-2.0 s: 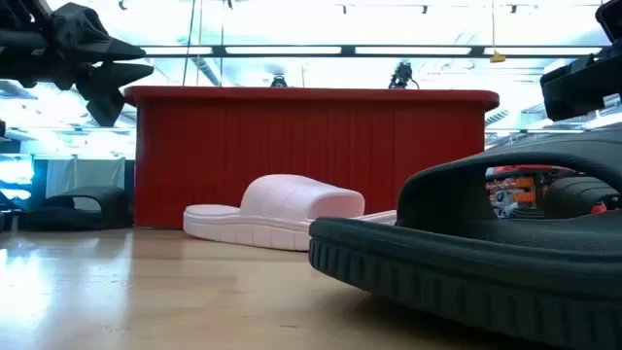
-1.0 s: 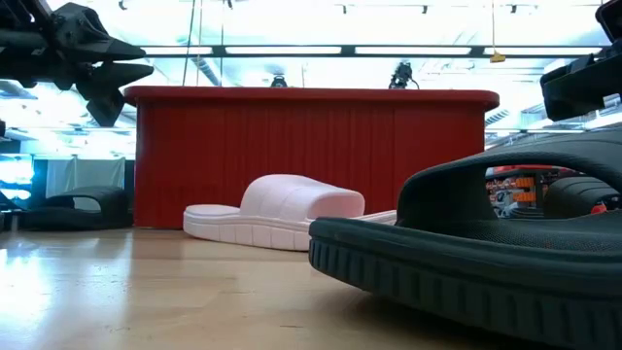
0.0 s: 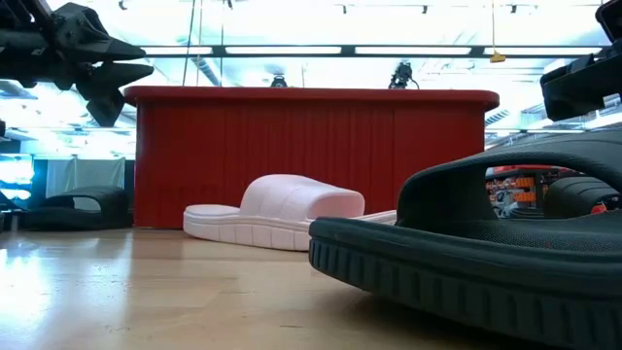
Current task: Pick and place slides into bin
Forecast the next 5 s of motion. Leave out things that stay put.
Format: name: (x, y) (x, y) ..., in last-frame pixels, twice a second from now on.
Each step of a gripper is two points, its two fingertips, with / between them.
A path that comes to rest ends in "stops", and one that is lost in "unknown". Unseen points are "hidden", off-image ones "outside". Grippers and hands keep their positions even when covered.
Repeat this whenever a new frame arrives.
robot's left gripper: (152, 70)/(145, 56) (152, 70)/(145, 56) (152, 70)/(145, 56) (152, 70)/(145, 56) (154, 65)/(148, 49) outside outside outside outside outside outside
robot's right gripper: (576, 77)/(548, 88) (576, 77)/(548, 88) (576, 77)/(548, 88) (576, 77)/(548, 88) (565, 88)/(541, 95) (545, 49)/(528, 70) (543, 49)/(525, 67) outside outside outside outside

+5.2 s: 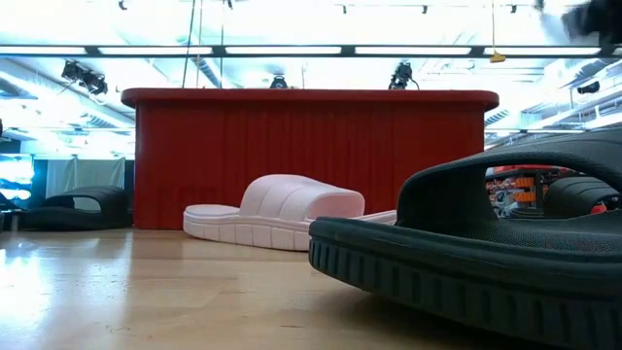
black slide sandal: (586, 204) (585, 204) (580, 204) (576, 205) (576, 205) (573, 206) (568, 206) (560, 206) (552, 204) (533, 126) hidden
robot's right gripper: outside outside (596, 202)/(592, 188) (590, 202)/(588, 190) (583, 199)/(579, 187) (592, 211)/(585, 192) (571, 202)/(567, 182) (564, 203)/(561, 184) (565, 204)/(566, 203) (547, 87)/(547, 87) outside

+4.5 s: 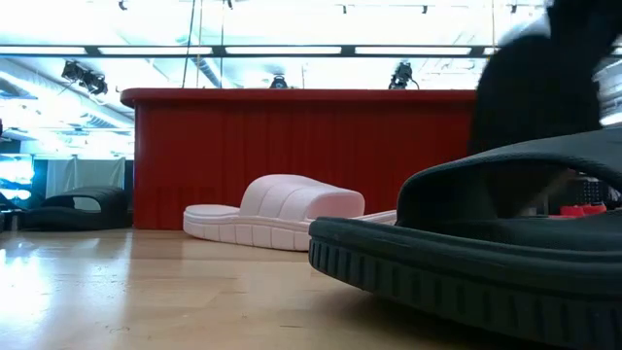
black slide sandal: (515, 243) (515, 243) (515, 243) (515, 243) (515, 243) (515, 243) (515, 243) (515, 243) (515, 243) (515, 243) (492, 239)
robot's right gripper: (547, 87)/(547, 87) outside (400, 16)/(400, 16) (399, 100)/(400, 100) (418, 149)/(419, 148) (410, 168)/(412, 165) (404, 165)/(412, 160) (375, 67)/(383, 76) outside (605, 20)/outside (549, 99)/(593, 165)

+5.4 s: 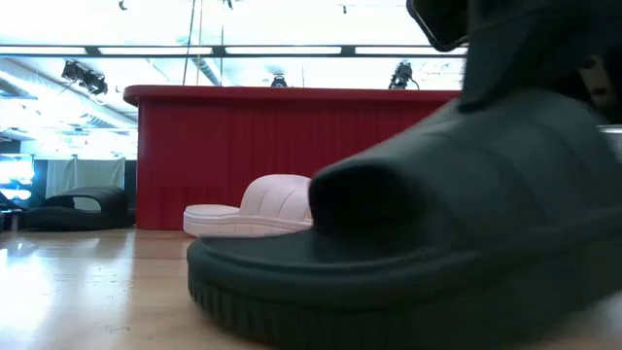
black slide sandal: (447, 231) (408, 6) hidden hidden hidden (412, 3) (385, 7) (376, 10) (372, 10) (335, 4) (313, 35)
robot's left gripper: outside outside outside outside outside outside (313, 15)/outside (335, 27)/outside (339, 17)/(341, 9) outside (289, 50)/(291, 46)
robot's right gripper: (475, 102)/(479, 107) outside outside outside outside outside outside outside outside outside outside

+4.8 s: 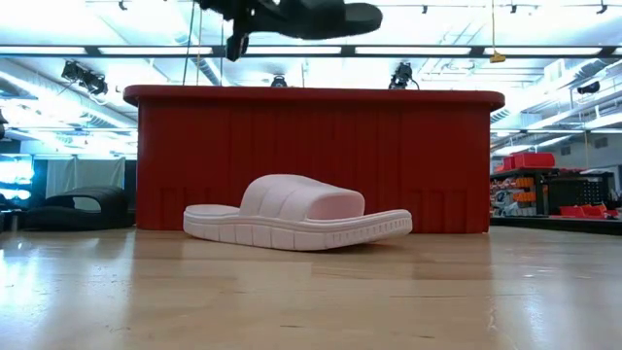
black slide sandal: (316, 16) (308, 64) hidden hidden hidden hidden hidden hidden hidden hidden hidden
robot's left gripper: (292, 28)/(293, 23) (297, 76)/(299, 72) (306, 124)/(308, 121) (304, 135)/(307, 132) (307, 139)/(310, 135) (284, 164)/(288, 161) (297, 191)/(305, 185) (287, 200)/(305, 189) (279, 172)/(296, 159) (282, 3)/outside outside
robot's right gripper: outside outside outside (453, 9)/(466, 10) (434, 13)/(445, 14) (433, 15)/(443, 16) (431, 14)/(441, 16) (426, 13)/(435, 15) (420, 12)/(428, 16) (419, 8)/(427, 14) outside

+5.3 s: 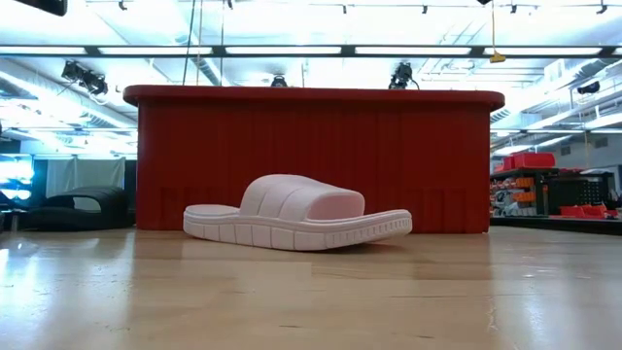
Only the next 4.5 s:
black slide sandal: hidden hidden hidden hidden hidden hidden hidden (27, 135) (53, 19) (220, 6)

